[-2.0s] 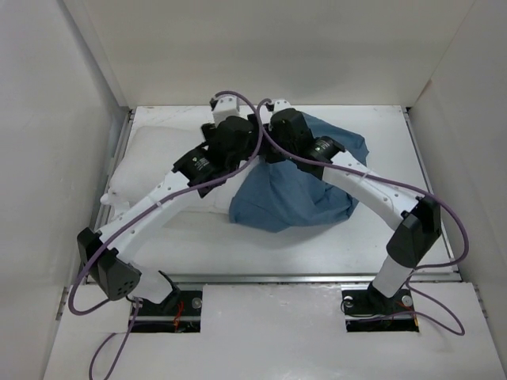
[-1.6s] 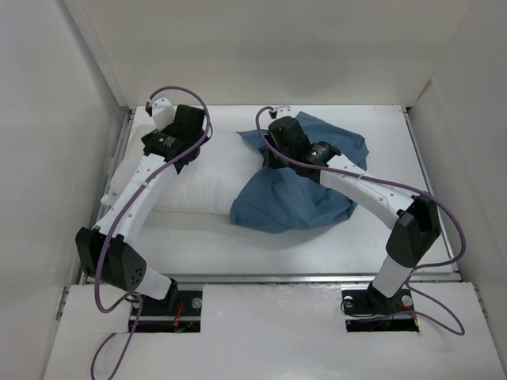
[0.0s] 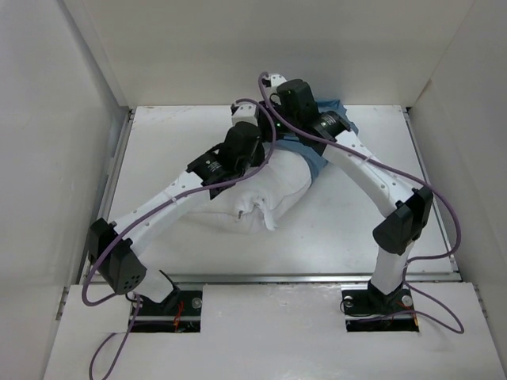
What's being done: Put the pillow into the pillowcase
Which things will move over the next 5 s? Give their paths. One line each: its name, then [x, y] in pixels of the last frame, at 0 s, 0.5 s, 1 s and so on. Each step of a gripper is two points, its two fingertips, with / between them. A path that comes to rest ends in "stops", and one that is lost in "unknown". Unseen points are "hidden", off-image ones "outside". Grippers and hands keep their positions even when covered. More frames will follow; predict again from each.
white pillow: [260, 176] [252, 176] [260, 176] [262, 177] [264, 185] [264, 185] [262, 183] [262, 177] [268, 171] [266, 169] [259, 162]
blue pillowcase: [314, 136] [326, 149] [328, 152] [327, 150] [306, 129] [305, 129] [306, 126] [305, 124] [301, 118] [303, 119] [335, 148]
robot's left gripper: [260, 148]/[261, 148] [252, 168]/[253, 168] [240, 166]/[270, 162] [234, 146]/[257, 144] [266, 175]/[272, 176] [276, 162]/[307, 175] [277, 183]/[293, 193] [282, 168]/[284, 169] [282, 158]/[284, 158] [280, 154]/[282, 155] [297, 152]/[299, 153]
robot's right gripper: [251, 134]/[251, 134] [254, 168]/[275, 163] [306, 164]/[333, 167] [316, 182]/[339, 193] [310, 150]/[332, 159] [340, 149]/[363, 162] [335, 168]/[357, 181] [320, 190]/[342, 199] [305, 180]/[328, 186] [313, 166]/[313, 166] [283, 200]/[283, 200]

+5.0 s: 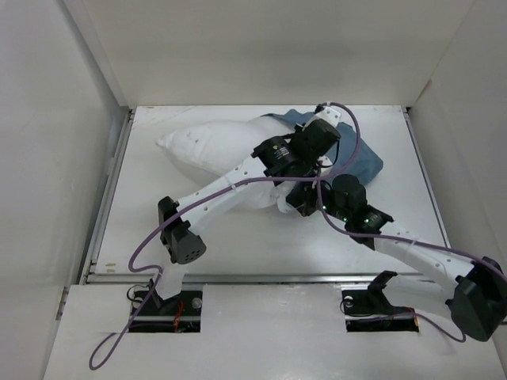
white pillow: [257, 160] [274, 179] [273, 180] [269, 185] [265, 186] [301, 194] [299, 197] [297, 194] [298, 193] [300, 184] [276, 167]
blue pillowcase: [335, 148] [334, 149] [319, 150] [322, 149] [311, 138] [269, 131] [270, 136] [271, 135] [272, 134] [273, 128] [238, 130]
robot's left gripper: [297, 150]/[299, 151] [296, 166]/[298, 167] [252, 180]/[278, 184] [233, 156]/[266, 155] [231, 174]/[234, 173] [231, 190]/[260, 187] [209, 202]/[237, 195] [214, 197]/[241, 193] [231, 189]/[237, 189] [250, 170]/[251, 170] [279, 183]/[280, 184]
robot's right gripper: [282, 199]/[282, 199] [286, 214]/[288, 212] [299, 208]/[320, 197] [304, 186]/[332, 190] [308, 165]/[333, 174] [315, 145]/[342, 148] [262, 200]/[285, 185] [277, 189]/[277, 189] [277, 188]/[277, 188] [291, 171]/[291, 171] [294, 141]/[294, 141]

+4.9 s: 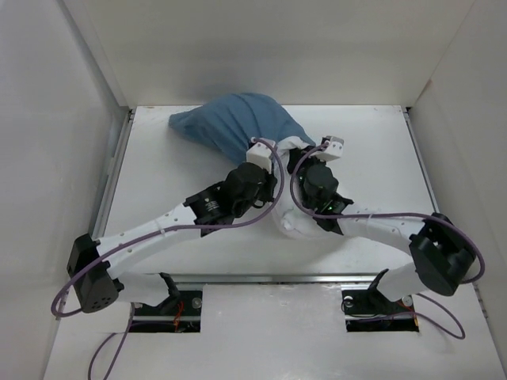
white pillow: [277, 168] [269, 165] [261, 161] [246, 166] [243, 175] [242, 179] [242, 180] [243, 180] [245, 180] [271, 171] [272, 172]
blue pillowcase: [240, 129] [227, 132] [217, 132] [199, 157] [188, 156] [186, 155] [187, 156] [187, 157] [189, 161] [225, 143] [218, 141]
robot's left gripper: [276, 179]/[277, 180] [281, 190]/[282, 190] [268, 178]/[269, 178] [257, 209]/[258, 209] [235, 195]/[267, 197] [210, 162]/[241, 159] [201, 150]/[221, 149] [228, 147]/[229, 147] [249, 135]/[250, 135] [303, 171]/[304, 172] [265, 165]/[297, 173]
robot's right gripper: [293, 145]/[293, 145] [290, 138]/[290, 138] [291, 126]/[291, 126] [254, 140]/[254, 140] [248, 146]/[266, 147] [278, 156]/[301, 159] [282, 161]/[305, 164] [260, 174]/[282, 167] [278, 164]/[278, 164] [293, 163]/[293, 163] [289, 162]/[309, 164]

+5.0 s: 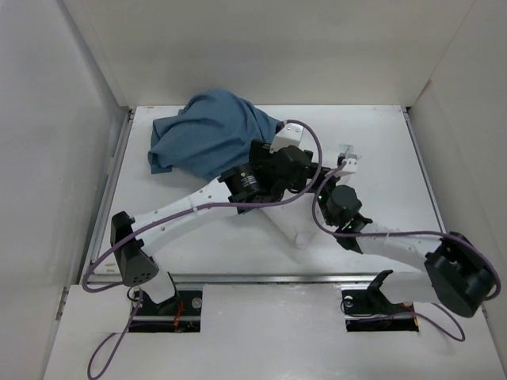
white pillow: [272, 172] [274, 171] [273, 168] [273, 167] [261, 163] [261, 172] [253, 181] [243, 189] [247, 191] [242, 187] [237, 186]
blue pillowcase: [218, 141] [221, 140] [221, 139] [220, 138] [207, 144] [203, 175] [189, 174] [193, 183] [194, 172] [247, 143] [261, 136]
robot's left gripper: [265, 165]/[297, 173] [230, 195]/[264, 194] [223, 223]/[252, 218] [230, 204]/[240, 202] [257, 194]/[258, 194] [298, 201]/[299, 201] [273, 191]/[305, 203] [219, 171]/[250, 159] [221, 164]/[248, 157] [240, 146]/[269, 145] [236, 167]/[270, 168]
robot's right gripper: [289, 162]/[309, 164] [274, 185]/[297, 172] [275, 182]/[281, 179] [277, 181]/[279, 179] [266, 172]/[267, 172] [293, 132]/[294, 132] [277, 157]/[292, 161] [275, 133]/[300, 137] [279, 169]/[295, 169] [262, 197]/[277, 193] [290, 199]/[310, 199]

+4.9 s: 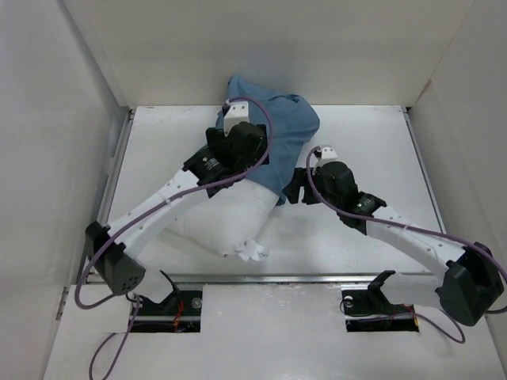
white pillow: [238, 186] [235, 185] [236, 181] [237, 178] [268, 179] [328, 186] [366, 190] [360, 188] [353, 187] [346, 176] [342, 163]
blue pillowcase: [262, 137] [257, 135] [257, 133] [257, 132] [290, 147] [353, 180] [395, 203] [391, 207] [388, 211] [383, 213] [380, 213]
robot's left gripper: [227, 151]/[260, 150] [234, 219]/[263, 226] [245, 213]/[247, 213] [248, 206]/[249, 206] [278, 173]/[280, 173] [292, 178]/[294, 178] [242, 173]/[275, 171] [195, 178]/[223, 165] [194, 181]/[221, 168] [214, 178]/[238, 167] [263, 171]/[283, 162]
robot's right gripper: [283, 190]/[303, 188] [293, 205]/[313, 206] [282, 209]/[299, 207] [273, 192]/[285, 190] [286, 198]/[286, 198] [296, 221]/[296, 221] [292, 226]/[306, 220] [264, 158]/[292, 152] [284, 168]/[284, 168] [322, 106]/[322, 106] [321, 117]/[321, 117]

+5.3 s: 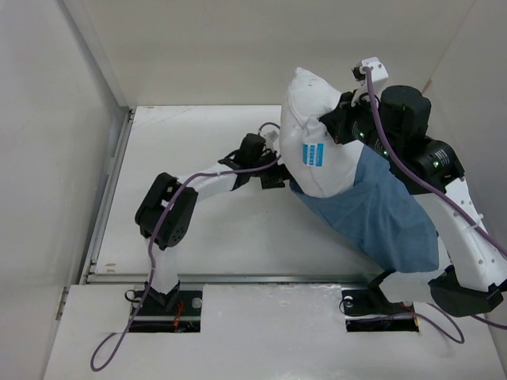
white pillow: [341, 165] [328, 161] [312, 157] [302, 157] [297, 158] [296, 158] [294, 159] [305, 156] [321, 139] [324, 143] [307, 135]
blue pillowcase: [381, 214] [366, 207] [348, 200] [344, 197] [341, 196] [341, 196] [339, 197] [341, 200] [337, 192] [334, 192] [330, 176]
robot's left gripper: [285, 184]/[304, 177] [307, 176]/[308, 176] [272, 163]/[272, 162] [267, 164]/[267, 164] [265, 164]/[266, 163] [265, 164]/[265, 164] [264, 165]/[265, 164] [262, 167]/[262, 166] [259, 159]/[259, 159] [254, 160]/[255, 160] [252, 135]/[253, 135]
robot's right gripper: [322, 115]/[322, 115] [324, 125]/[324, 125] [302, 147]/[328, 136] [353, 133]/[386, 138] [322, 140]/[353, 141] [313, 141]/[343, 139] [306, 143]/[335, 139] [339, 141]/[350, 144] [372, 130]/[372, 130] [374, 147]/[384, 152] [365, 102]/[365, 102]

